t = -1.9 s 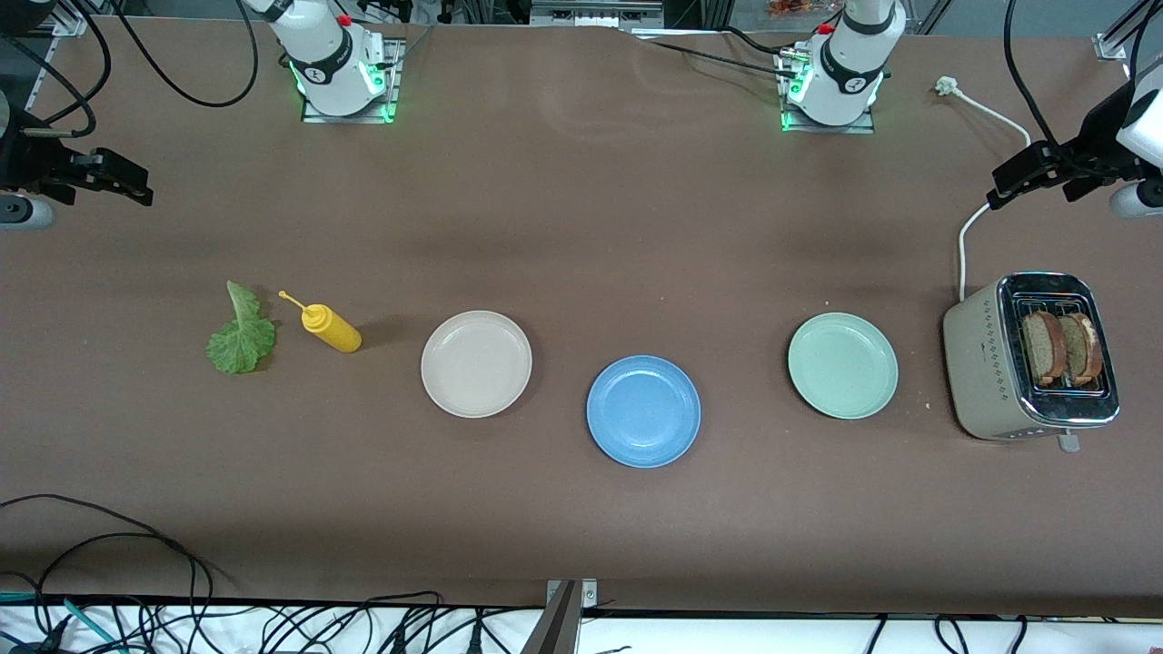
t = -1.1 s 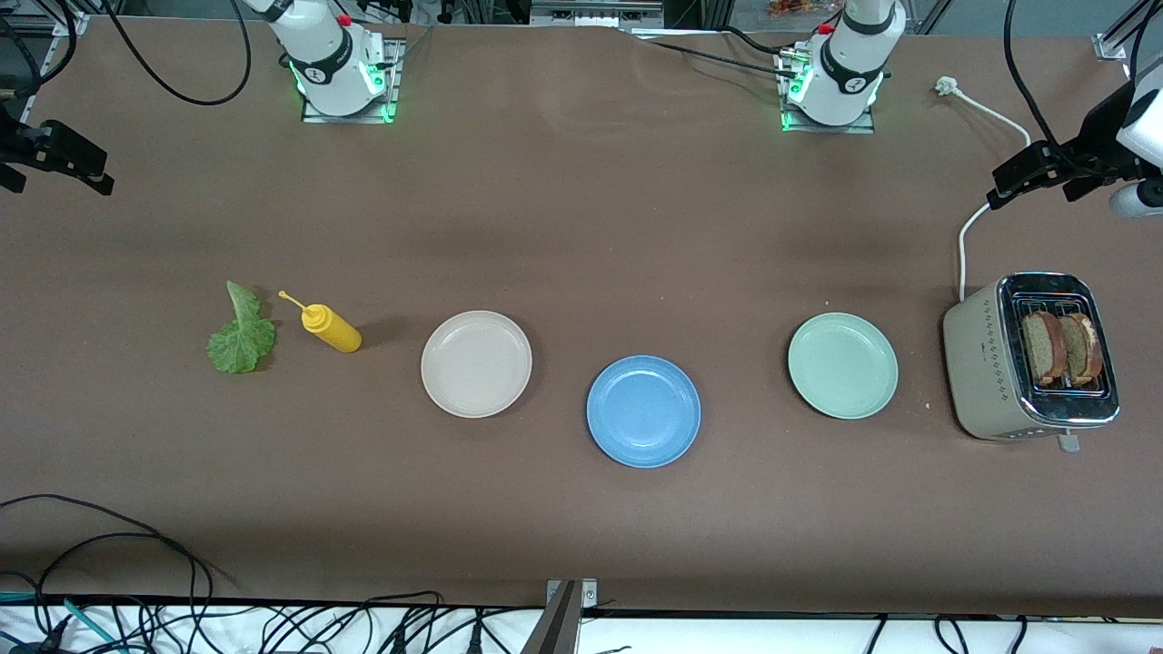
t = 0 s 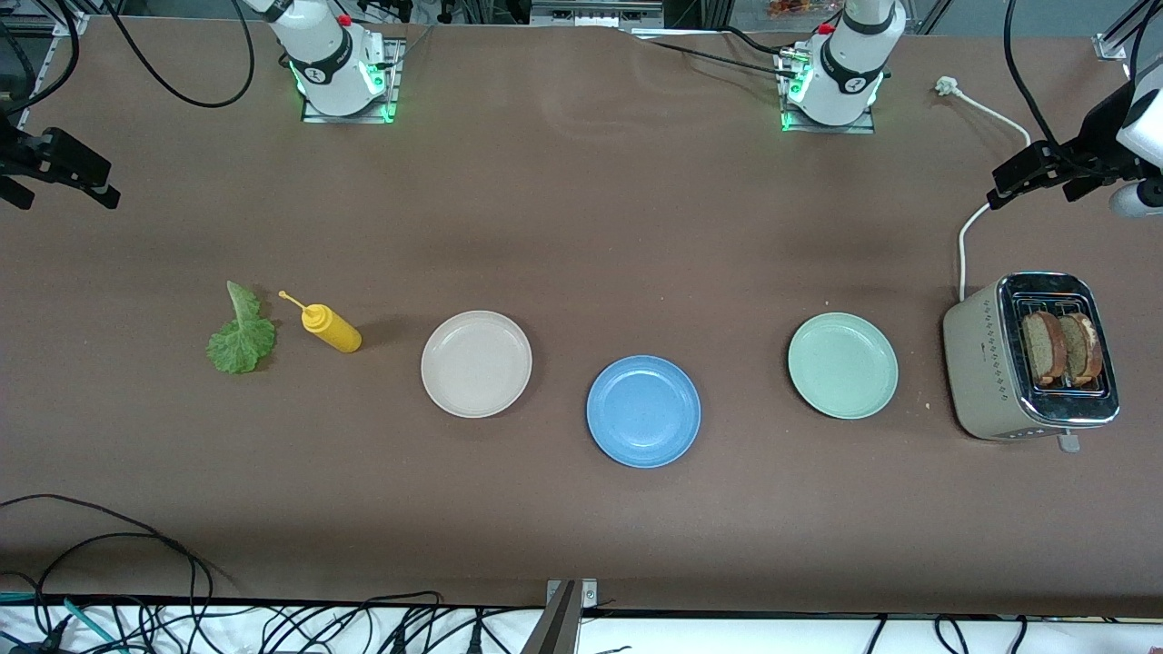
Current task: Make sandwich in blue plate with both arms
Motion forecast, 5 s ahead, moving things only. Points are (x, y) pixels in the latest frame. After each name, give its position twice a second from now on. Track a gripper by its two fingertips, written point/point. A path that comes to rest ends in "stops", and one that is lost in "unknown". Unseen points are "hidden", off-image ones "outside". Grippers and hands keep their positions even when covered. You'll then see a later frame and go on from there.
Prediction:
robot's left gripper: (992, 202)/(1062, 195) (992, 202)/(1063, 195) (992, 202)/(1062, 195) (992, 202)/(1062, 195) (991, 202)/(1062, 195) (991, 202)/(1062, 195) (991, 202)/(1062, 195) (991, 202)/(1062, 195) (991, 202)/(1062, 195) (993, 203)/(1063, 195) (995, 229)/(1066, 219)
robot's right gripper: (32, 202)/(112, 202) (47, 208)/(126, 207) (60, 212)/(138, 210) (68, 219)/(146, 216) (70, 221)/(147, 217) stops

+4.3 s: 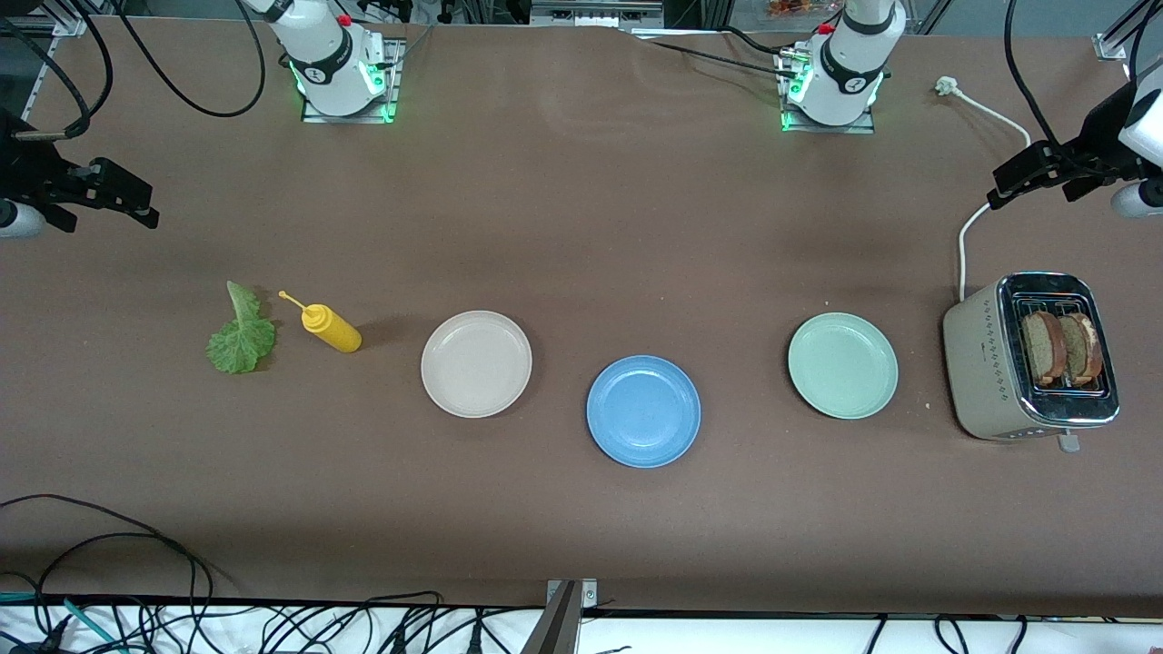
robot's left gripper: (992, 202)/(1062, 195) (991, 207)/(1061, 199) (997, 260)/(1066, 249) (1016, 296)/(1077, 282) (999, 319)/(1057, 307) (1011, 329)/(1070, 319) (1016, 336)/(1075, 330) (1021, 336)/(1058, 333) (1038, 336)/(1045, 335) (1047, 328)/(1054, 328) (1071, 301)/(1077, 301)

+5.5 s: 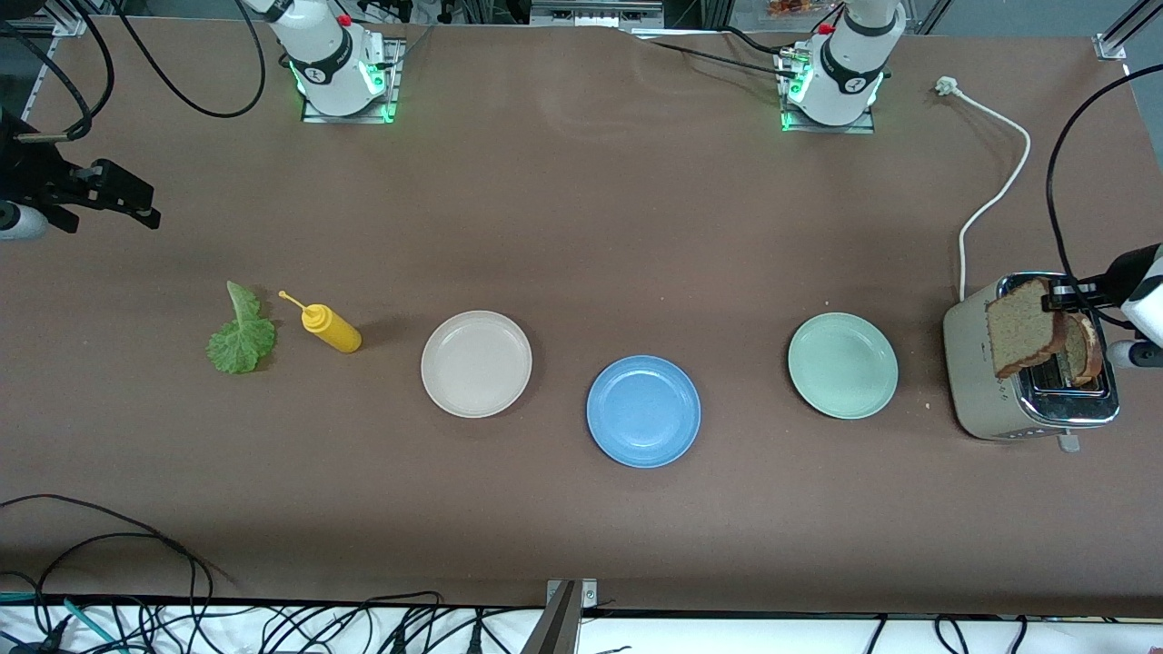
toast slice: (1025, 329) (923, 328) (817, 346) (705, 353) (649, 366) (637, 378) (628, 389) (624, 392) (624, 394) (630, 395) (643, 396)
robot's left gripper: (1046, 303)/(1052, 303) (945, 307)/(950, 307) (833, 321)/(837, 322) (703, 333)/(707, 334) (658, 342)/(662, 342) (643, 357)/(647, 358) (639, 368)/(642, 368) (634, 371)/(637, 372) (637, 374)/(641, 375) (642, 380)/(654, 381) (664, 399)/(699, 400)

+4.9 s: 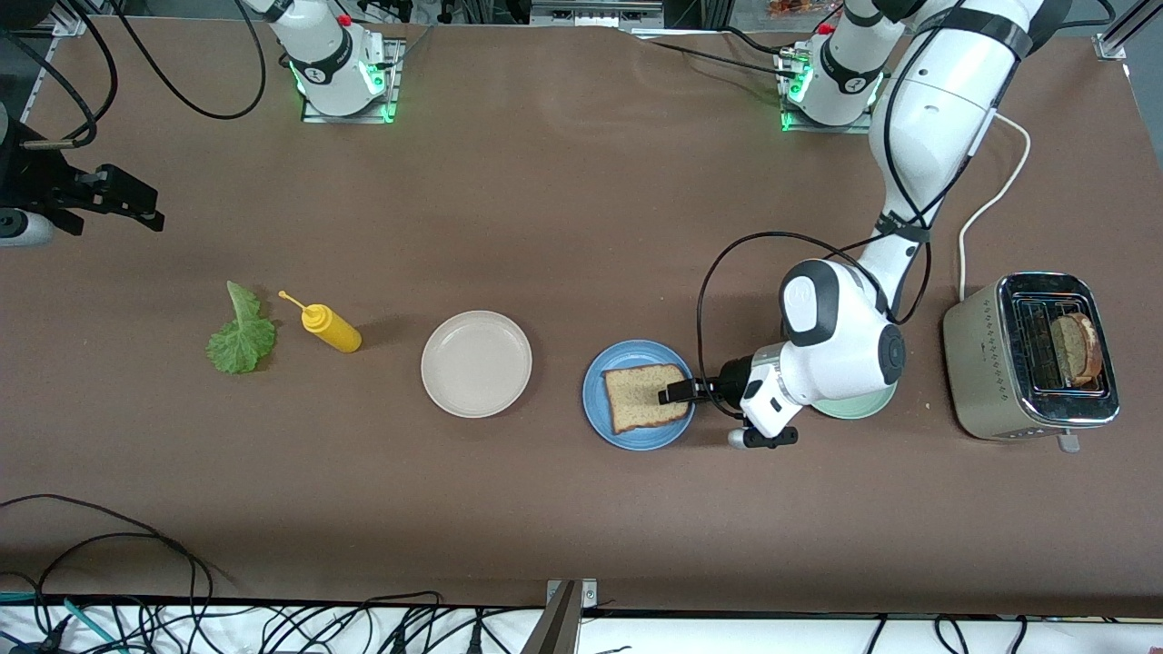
green lettuce leaf: (242, 332) (242, 332) (242, 332) (242, 332) (242, 332) (242, 332) (242, 332) (239, 333) (231, 332) (217, 323) (218, 304)
robot's left gripper: (660, 397)/(691, 397) (673, 402)/(709, 406) (715, 392)/(753, 396) (821, 333)/(869, 344) (903, 270)/(963, 283) (957, 206)/(1026, 211) (972, 198)/(1045, 198) (982, 200)/(1056, 198) (978, 200)/(1053, 198) (998, 202)/(1073, 194) (996, 201)/(1072, 194)
robot's right gripper: (83, 228)/(157, 225) (84, 228)/(158, 225) (104, 249)/(173, 246) (120, 287)/(180, 289) (155, 304)/(208, 308) (189, 306)/(238, 310) (205, 307)/(251, 311) (214, 307)/(247, 309) (227, 307)/(229, 307) (209, 291)/(212, 291) (205, 260)/(208, 260)

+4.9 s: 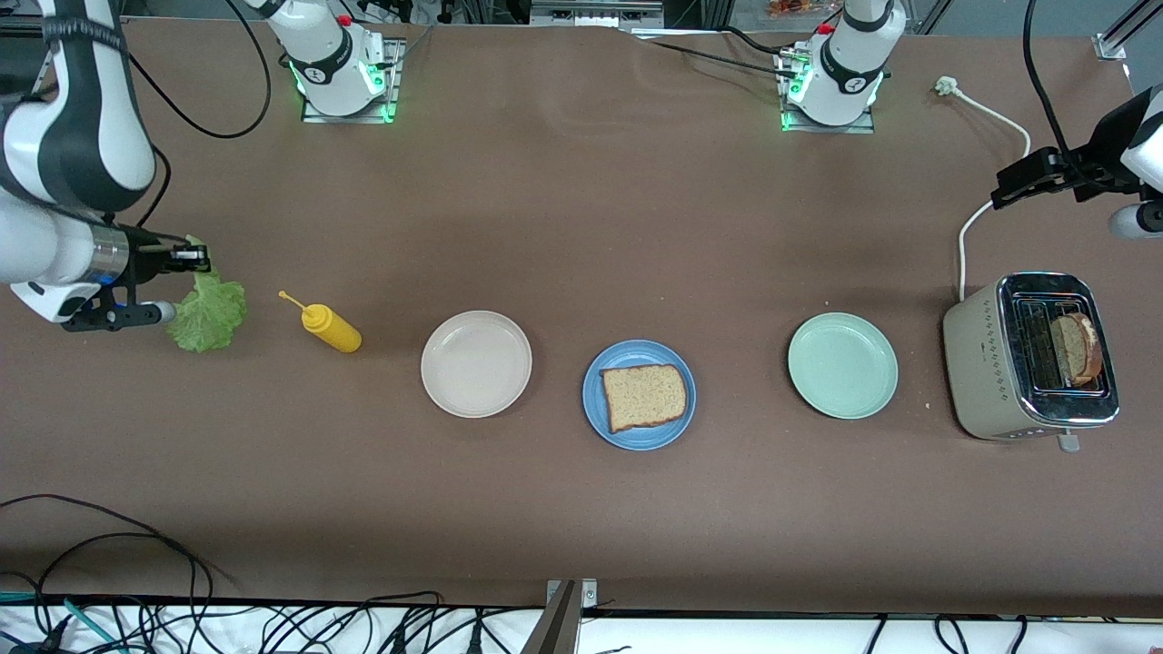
green lettuce leaf: (205, 305) (265, 301) (425, 335) (565, 357) (617, 358) (639, 378) (638, 390) stops
robot's right gripper: (201, 267)/(204, 267) (259, 253)/(262, 252) (407, 290)/(410, 289) (560, 319)/(563, 318) (606, 327)/(608, 326) (625, 354)/(627, 353) (624, 369)/(626, 368) (625, 364)/(628, 362) (615, 368)/(635, 360) (608, 370)/(636, 361) (563, 336)/(599, 330)

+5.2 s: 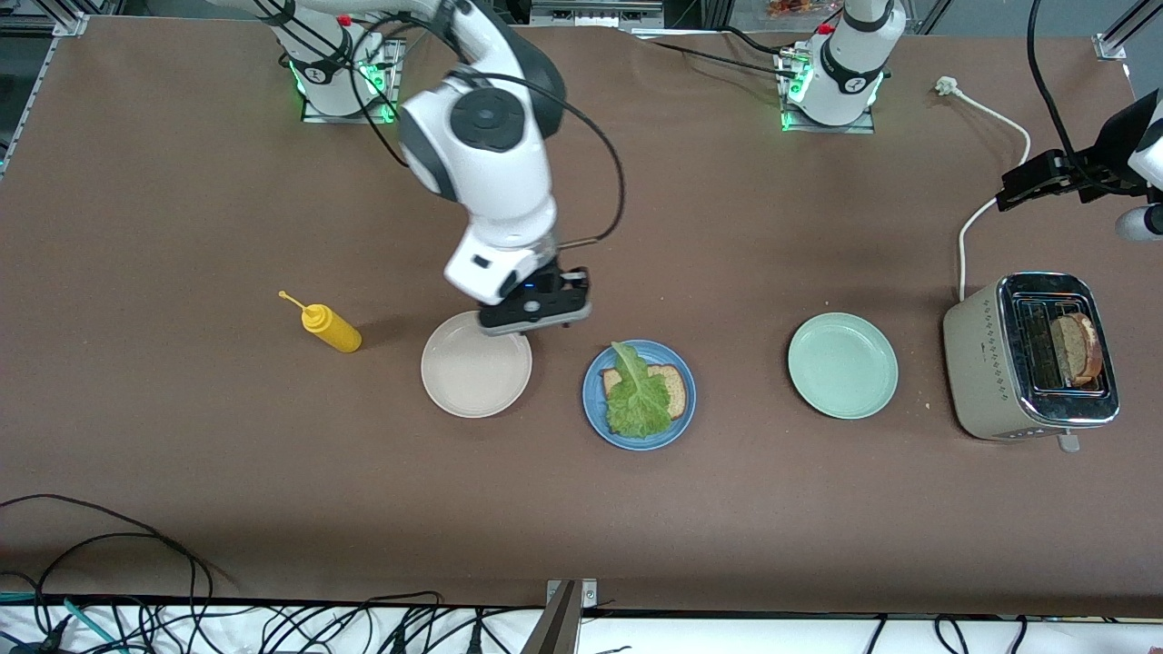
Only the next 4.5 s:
robot's right gripper: (520, 331)/(561, 324) (400, 327)/(452, 310) (287, 309)/(337, 278) (219, 307)/(263, 259) (231, 315)/(258, 261) (241, 327)/(259, 276) (249, 326)/(263, 276) (278, 330)/(289, 283) (302, 336)/(312, 289) (310, 338)/(320, 291)

